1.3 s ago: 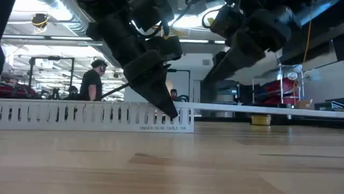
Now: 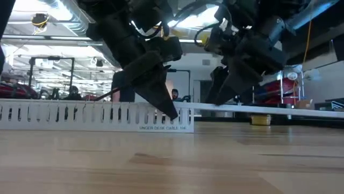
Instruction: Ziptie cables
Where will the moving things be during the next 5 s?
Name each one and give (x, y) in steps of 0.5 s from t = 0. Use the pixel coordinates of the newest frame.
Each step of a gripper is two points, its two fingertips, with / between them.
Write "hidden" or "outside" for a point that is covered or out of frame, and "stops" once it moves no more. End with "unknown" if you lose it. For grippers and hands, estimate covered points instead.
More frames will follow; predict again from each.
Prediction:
black zip tie: (127, 85) (127, 85) (127, 85) (127, 86) (127, 86) (127, 85) (127, 84) (123, 82) (118, 79) (113, 75) (121, 79)
left gripper: (175, 119)/(170, 112) (174, 119)/(170, 112) (174, 119)/(169, 112) (174, 120)/(169, 112) (175, 119)/(170, 112) (175, 118)/(170, 112) (174, 118)/(169, 112) (169, 118)/(165, 110) (161, 117)/(158, 108) (154, 116)/(151, 105) (167, 114)/(166, 107)
right gripper: (217, 105)/(206, 103) (216, 109)/(205, 107) (215, 113)/(204, 111) (214, 116)/(204, 114) stops

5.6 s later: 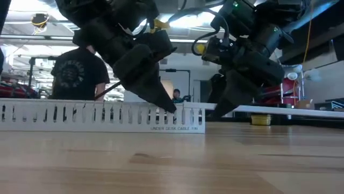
white slotted cable duct: (104, 116) (104, 116) (104, 115) (103, 115) (97, 114) (96, 114) (91, 114) stops
long white duct cover: (262, 110) (262, 110) (262, 109) (262, 109) (259, 105) (257, 105) (255, 106) (255, 108) (255, 109) (253, 109) (251, 109)
black zip tie: (129, 78) (129, 78) (130, 79) (130, 80) (126, 82) (125, 84) (118, 85) (116, 86) (116, 86) (108, 82) (99, 77)
left gripper: (174, 113)/(169, 107) (174, 112)/(170, 107) (175, 112)/(171, 107) (176, 111)/(171, 107) (174, 113)/(169, 109) (173, 116)/(169, 110) (173, 118)/(168, 111) (172, 119)/(168, 112) (173, 118)/(169, 112) (164, 115)/(159, 109) (151, 111)/(147, 105)
right gripper: (213, 117)/(203, 114) (213, 117)/(204, 113) (212, 117)/(205, 112) (212, 117)/(206, 112) (202, 114)/(199, 109) (195, 114)/(195, 108) (182, 115)/(183, 109) (188, 113)/(181, 109) (194, 106)/(185, 104) stops

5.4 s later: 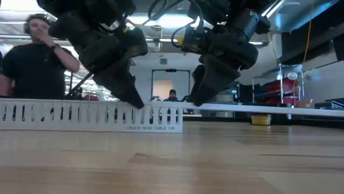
long white duct cover: (249, 109) (249, 109) (249, 109) (249, 109) (248, 109) (245, 109) (242, 109) (242, 111) stops
black zip tie: (91, 73) (94, 78) (96, 81) (97, 82) (97, 82) (96, 81) (95, 80) (95, 80) (95, 80) (88, 72) (81, 64)
left gripper: (141, 108)/(137, 102) (143, 115)/(139, 107) (145, 119)/(141, 110) (146, 119)/(142, 110) (145, 119)/(142, 110) (144, 119)/(141, 110) (142, 119)/(139, 110) (142, 119)/(139, 110) (142, 119)/(139, 110) (142, 107)/(138, 100) (141, 95)/(137, 89)
right gripper: (197, 106)/(188, 106) (199, 107)/(189, 107) (201, 109)/(191, 109) (201, 114)/(192, 112) (199, 116)/(191, 114) (193, 117)/(187, 113) (187, 117)/(183, 112) (184, 117)/(181, 112) (181, 117)/(178, 111) (182, 111)/(178, 106) (183, 104)/(177, 102)

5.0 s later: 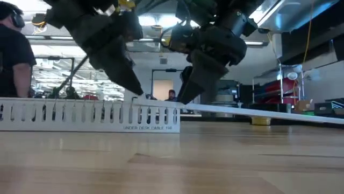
black zip tie: (81, 64) (90, 67) (99, 70) (109, 73) (109, 73) (109, 73) (109, 73) (109, 73) (109, 73) (109, 73) (108, 77)
left gripper: (141, 95)/(137, 89) (134, 92)/(131, 85) (127, 89)/(126, 81) (120, 87)/(121, 78) (122, 82)/(123, 76) (127, 74)/(128, 66) (132, 66)/(133, 53) (127, 71)/(127, 59) (119, 84)/(120, 73) (117, 88)/(117, 78) (116, 94)/(116, 86)
right gripper: (183, 104)/(177, 102) (168, 94)/(165, 97) (154, 83)/(153, 91) (140, 73)/(141, 86) (182, 81)/(180, 91) (206, 84)/(202, 91) (202, 75)/(199, 84) (198, 66)/(196, 78) stops

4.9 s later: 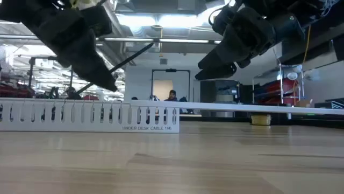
black zip tie: (109, 73) (108, 93) (110, 102) (109, 106) (109, 111) (109, 104) (110, 99) stops
left gripper: (115, 91)/(115, 82) (119, 107)/(118, 99) (124, 108)/(120, 102) (125, 111)/(122, 105) (127, 115)/(123, 107) (131, 113)/(127, 107) stops
right gripper: (198, 66)/(195, 78) (197, 66)/(195, 78) (196, 80)/(193, 89) (190, 85)/(189, 91) (184, 90)/(185, 93) (182, 90)/(184, 93) (185, 98)/(182, 99) (186, 100)/(183, 101) (187, 101)/(185, 101) (188, 101)/(187, 101) (190, 104)/(187, 102)

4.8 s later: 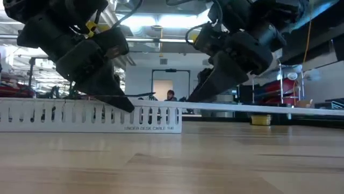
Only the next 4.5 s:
white slotted cable duct: (91, 116) (91, 116) (90, 116) (89, 116) (88, 116) stops
long white duct cover: (240, 108) (240, 108) (239, 107) (237, 107) (235, 108) (233, 107) (225, 101) (226, 102) stops
black zip tie: (110, 96) (110, 96) (109, 96) (106, 97) (104, 99) (101, 99) (83, 115) (81, 94) (75, 71) (74, 72)
left gripper: (132, 112)/(127, 107) (132, 112)/(127, 107) (131, 112)/(126, 107) (127, 113)/(123, 107) (126, 114)/(121, 108) (122, 115)/(118, 108) (119, 122)/(116, 110) (124, 109)/(121, 99) (132, 91)/(132, 79) (133, 96)/(133, 85)
right gripper: (188, 101)/(186, 101) (192, 109)/(189, 103) (191, 115)/(184, 113) (187, 114)/(181, 112) (182, 115)/(178, 112) (180, 115)/(177, 111) (171, 111)/(170, 107) (173, 112)/(171, 108) stops

